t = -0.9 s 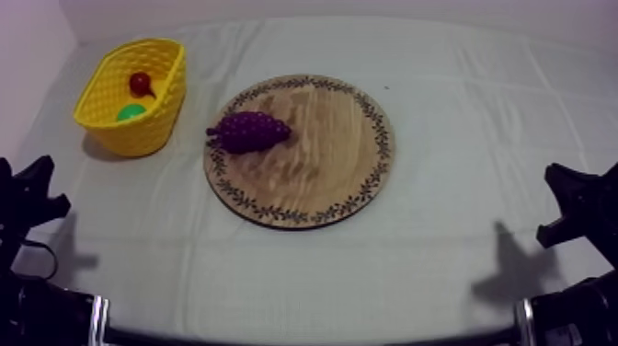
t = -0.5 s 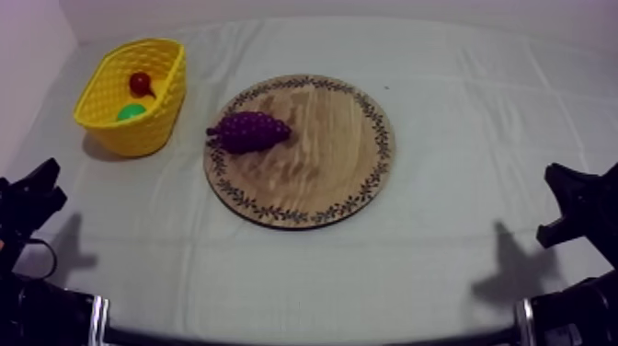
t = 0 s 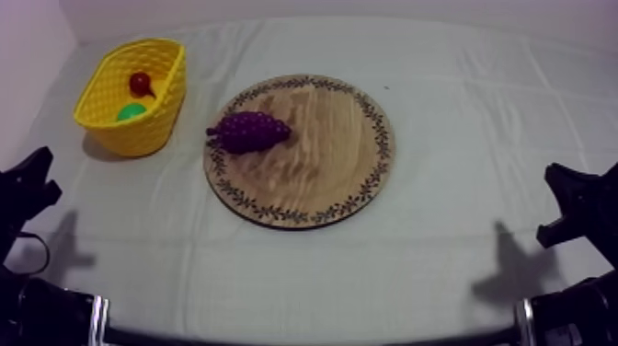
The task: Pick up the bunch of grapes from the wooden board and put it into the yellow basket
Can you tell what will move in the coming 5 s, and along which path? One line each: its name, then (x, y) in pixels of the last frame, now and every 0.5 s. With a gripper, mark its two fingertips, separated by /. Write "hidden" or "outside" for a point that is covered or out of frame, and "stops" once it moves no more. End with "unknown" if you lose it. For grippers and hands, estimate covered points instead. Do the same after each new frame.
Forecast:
robot's left gripper: (53, 156)/(53, 156) (32, 111)/(32, 111) (37, 21)/(37, 21) outside outside (206, 60)/(206, 61) (181, 57)/(210, 95) (194, 77)/(222, 124) (220, 106)/(242, 154) (241, 111)/(261, 157) (248, 115)/(266, 153)

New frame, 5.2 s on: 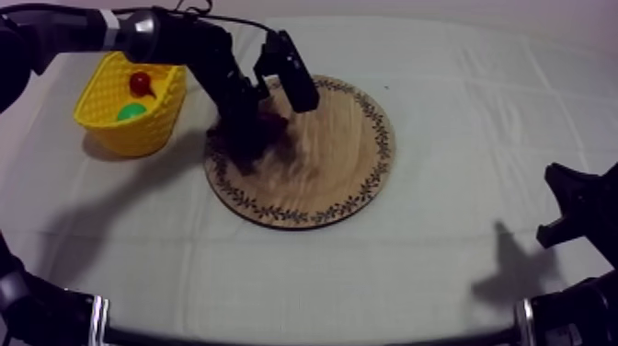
purple grape bunch: (248, 131) (235, 120) (177, 68) (142, 45) (129, 49) (138, 76) (140, 85) (141, 93) stops
robot's left gripper: (250, 118)/(265, 149) (237, 109)/(251, 141) (176, 78)/(195, 110) (121, 7)/(152, 20) (126, 51)/(158, 56) (132, 70)/(164, 75) (120, 65)/(166, 73) (88, 38)/(133, 38) (49, 42)/(51, 42) (42, 134)/(42, 134) (53, 163)/(53, 163)

